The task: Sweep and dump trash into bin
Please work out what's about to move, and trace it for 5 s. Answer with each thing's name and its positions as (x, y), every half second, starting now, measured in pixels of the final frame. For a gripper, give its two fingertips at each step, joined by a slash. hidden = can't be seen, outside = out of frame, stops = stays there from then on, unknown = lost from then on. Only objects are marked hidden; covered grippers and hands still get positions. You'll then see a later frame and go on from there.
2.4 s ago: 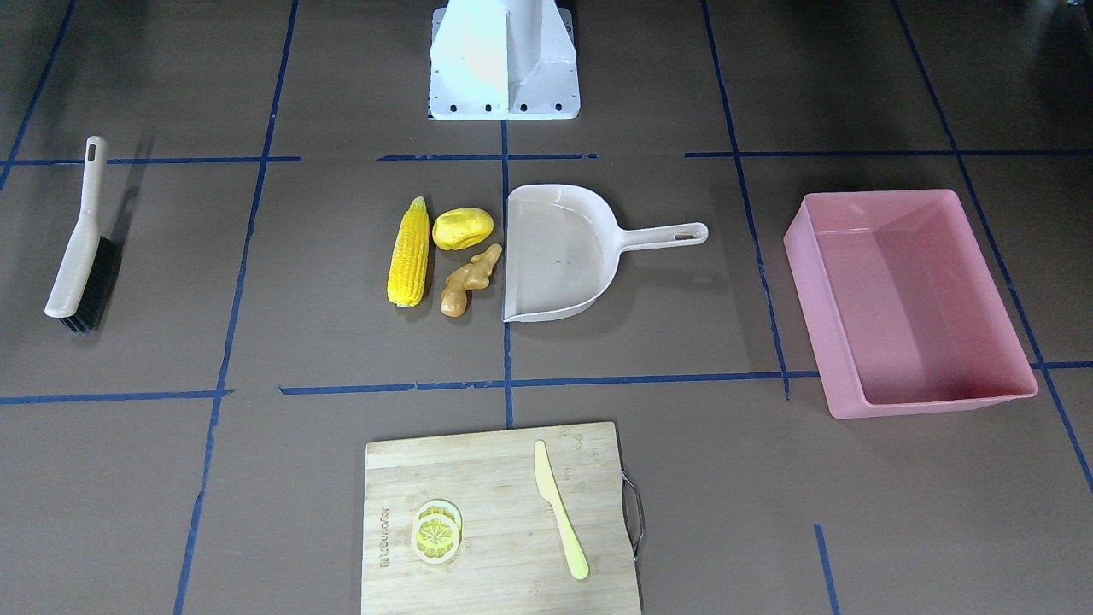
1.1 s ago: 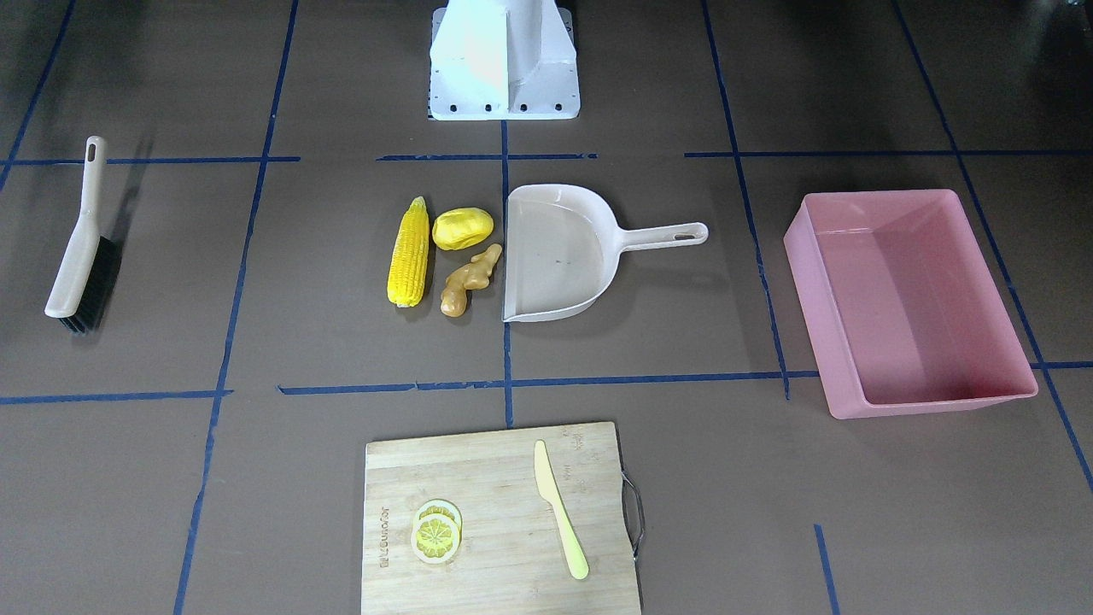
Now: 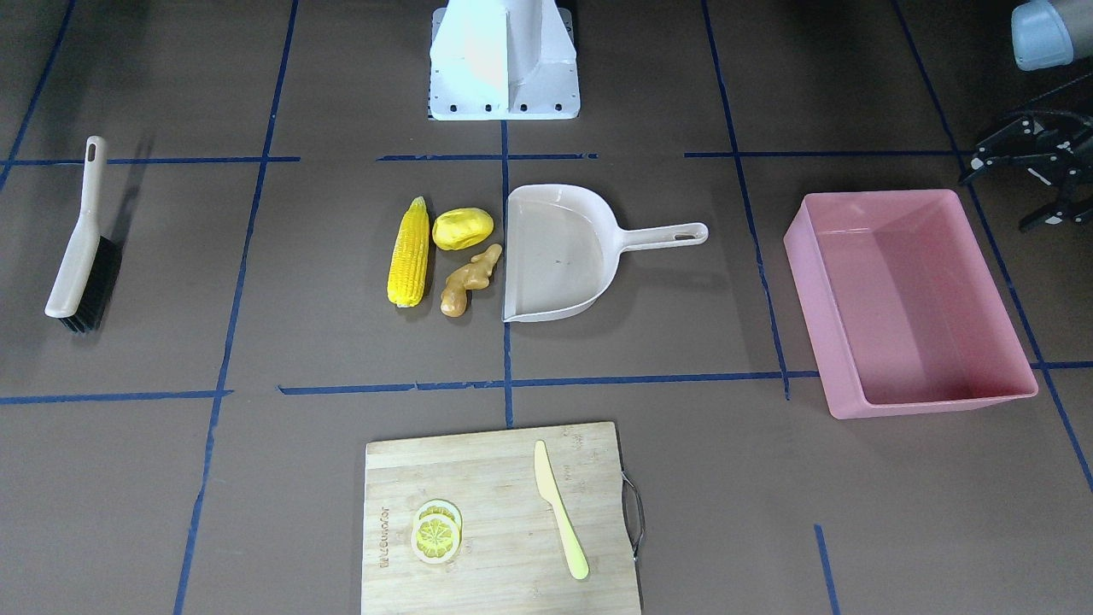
white brush with black bristles: (84, 249) (84, 249) (84, 249) (84, 249) (84, 249) (84, 249) (112, 249) (143, 248) (168, 247) (189, 246) (229, 250)
robot's left gripper: (1017, 228)/(960, 186) (931, 239)/(879, 188) (831, 253)/(785, 200) (766, 249)/(727, 194) (755, 246)/(717, 191) (744, 243)/(706, 189) (726, 248)/(689, 194) (694, 255)/(666, 201) (677, 280)/(659, 224) (658, 275)/(644, 221) (650, 270)/(638, 220)
robot's right gripper: outside outside (25, 197)/outside (94, 199)/(33, 199) (120, 185)/(62, 185) (129, 181)/(75, 181) (122, 183)/(105, 184) (163, 177)/(147, 180) (187, 172)/(171, 176) (207, 174)/(191, 178) (237, 187)/(221, 191)

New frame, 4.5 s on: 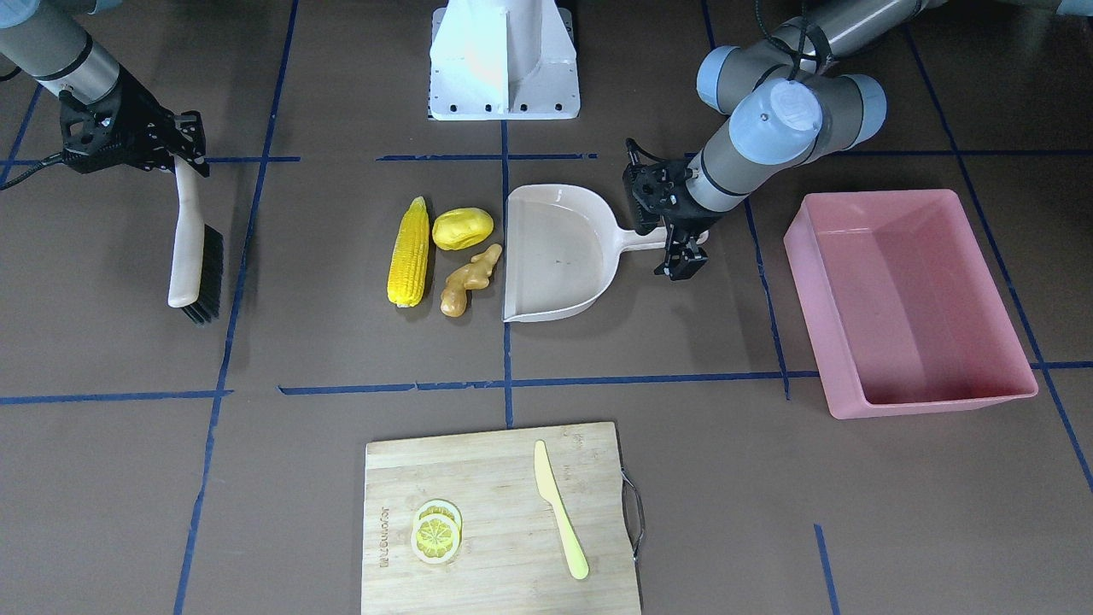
white brush with black bristles: (191, 246) (233, 250) (274, 254) (307, 251) (329, 240) (345, 232) (358, 224) (372, 222) (385, 226) (406, 231) (431, 234)
yellow corn cob: (408, 255) (408, 255) (408, 255) (408, 255) (408, 255) (408, 255) (408, 255) (411, 255) (417, 255) (435, 255) (458, 256)
yellow potato: (463, 227) (463, 227) (463, 227) (463, 227) (463, 227) (463, 227) (463, 227) (464, 227) (466, 227) (481, 224) (501, 221)
ginger root: (470, 280) (470, 280) (470, 280) (470, 280) (470, 280) (469, 280) (468, 280) (468, 280) (468, 280) (478, 281) (496, 280)
robot's left gripper: (657, 274)/(643, 221) (650, 269)/(638, 220) (647, 270)/(636, 228) (646, 268)/(637, 231) (646, 264)/(639, 240) (647, 262)/(642, 244) (649, 261)/(644, 243) (652, 251)/(647, 233) (645, 245)/(640, 227) stops
robot's right gripper: (209, 175)/(193, 179) (241, 188)/(224, 191) (280, 189)/(263, 191) (329, 185)/(313, 186) (355, 168)/(339, 168) (369, 156)/(353, 155) (381, 150)/(365, 150) (392, 149)/(377, 148) (405, 156)/(389, 156) (422, 160)/(407, 160) (450, 166)/(434, 165)

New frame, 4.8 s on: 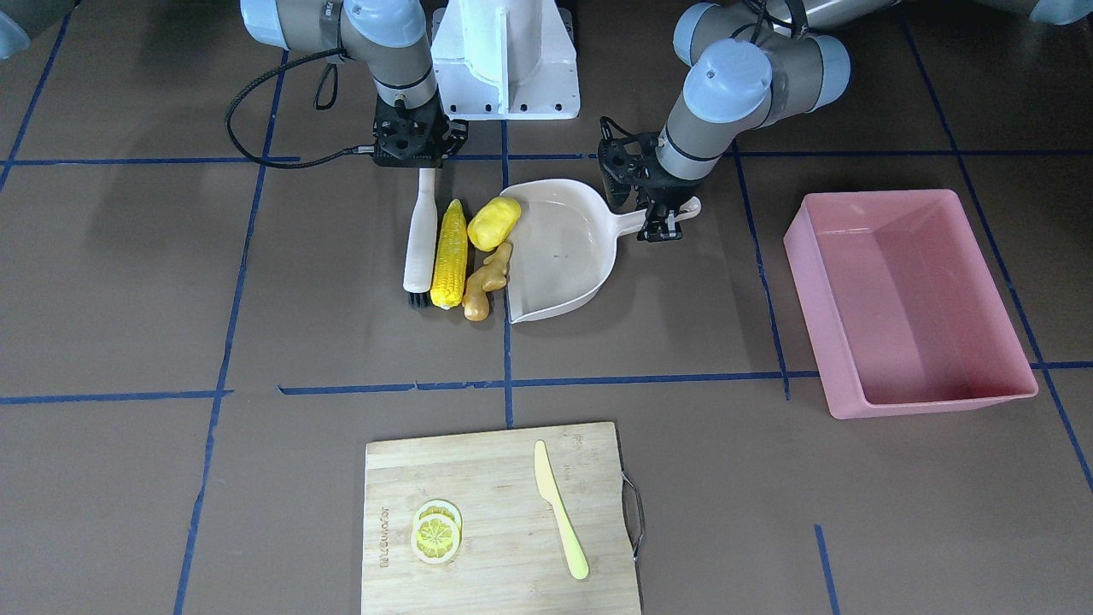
white brush with black bristles: (422, 234) (448, 235) (474, 235) (500, 236) (509, 230) (509, 225) (500, 220) (478, 210) (430, 199) (363, 199) (303, 211)
white dustpan: (567, 246) (566, 245) (565, 244) (564, 243) (561, 243) (560, 243) (560, 243) (557, 242) (556, 242) (589, 250) (732, 273)
yellow corn cob: (449, 256) (476, 256) (503, 256) (529, 256) (534, 256) (533, 256) (528, 256) (525, 256) (526, 257) (562, 267) (708, 285)
yellow potato: (494, 222) (516, 219) (538, 217) (561, 214) (564, 214) (562, 214) (559, 215) (555, 215) (556, 215) (587, 220) (720, 234)
ginger root: (487, 282) (514, 277) (541, 272) (569, 267) (572, 265) (571, 265) (568, 266) (566, 266) (569, 266) (607, 273) (758, 287)
robot's left gripper: (640, 241)/(635, 223) (638, 241)/(634, 223) (635, 238)/(631, 220) (634, 238)/(630, 220) (633, 238)/(628, 220) (633, 238)/(629, 220) (633, 239)/(628, 221) (627, 240)/(622, 222) (628, 239)/(623, 221) (650, 240)/(642, 221) (773, 250)/(759, 230)
robot's right gripper: (441, 164)/(425, 164) (467, 168)/(451, 168) (491, 168)/(475, 168) (515, 166)/(499, 167) (528, 163)/(512, 163) (529, 151)/(513, 151) (517, 143)/(501, 143) (501, 137)/(485, 137) (458, 120)/(441, 120) (394, 119)/(378, 117) (336, 133)/(319, 131)

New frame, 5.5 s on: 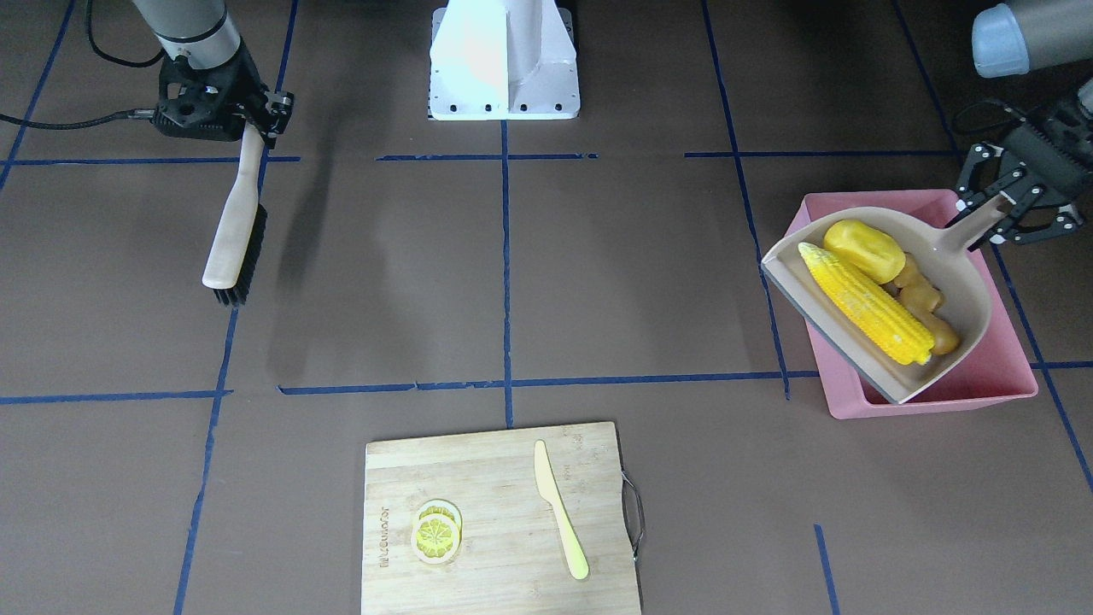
white brush with black bristles: (237, 224) (176, 237) (159, 239) (149, 239) (138, 238) (126, 234) (111, 234) (96, 234) (86, 236) (76, 239) (77, 241)
white dustpan: (888, 297) (984, 281) (1005, 282) (1014, 287) (1020, 290) (997, 285) (864, 262) (730, 240) (672, 241) (623, 244) (604, 237)
yellow corn cob: (868, 306) (968, 289) (933, 293) (876, 299) (837, 306) stops
yellow potato: (864, 249) (959, 237) (945, 245) (913, 256) (885, 270) (867, 290) stops
ginger root: (922, 302) (1029, 287) (996, 288) (942, 292) (900, 309) (890, 352) stops
robot's left gripper: (965, 250)/(946, 232) (1074, 225)/(1050, 209) outside outside outside outside (1063, 244)/(1048, 222) (838, 230)/(829, 208) (730, 233)/(726, 212) (696, 244)/(693, 224) (679, 236)/(675, 217)
robot's right gripper: (275, 144)/(256, 142) (210, 156)/(191, 154) (183, 157)/(163, 155) (175, 157)/(156, 155) (174, 156)/(154, 154) (158, 150)/(138, 148) (147, 147)/(127, 145) (129, 153)/(110, 153) (111, 155)/(92, 154) (103, 158)/(85, 158) (103, 161)/(85, 162)

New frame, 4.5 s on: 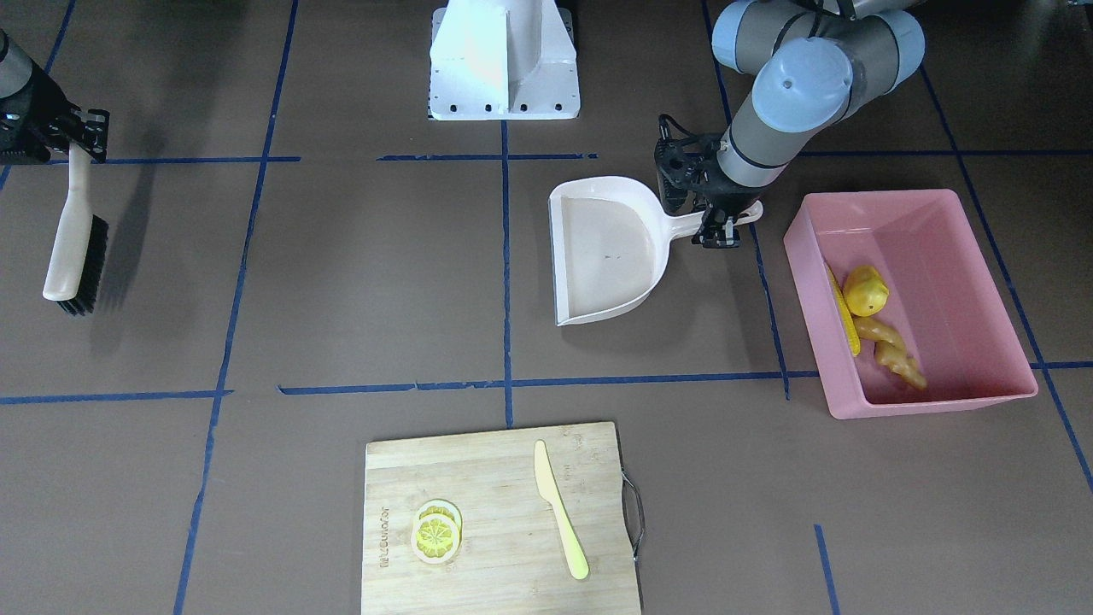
white dustpan: (618, 244) (604, 237) stops
robot's left gripper: (695, 244)/(692, 224) (677, 235)/(674, 216) (668, 234)/(664, 215) (659, 252)/(653, 204) (662, 255)/(653, 204) (667, 257)/(656, 207) (750, 277)/(724, 224) (985, 297)/(917, 256) outside/(1072, 243) outside outside
robot's right gripper: (103, 158)/(85, 158) (103, 161)/(85, 162) (102, 163)/(84, 163) (96, 168)/(78, 168) (101, 178)/(85, 178) (102, 176)/(71, 178) (74, 170)/(17, 171) (10, 172)/outside outside outside outside

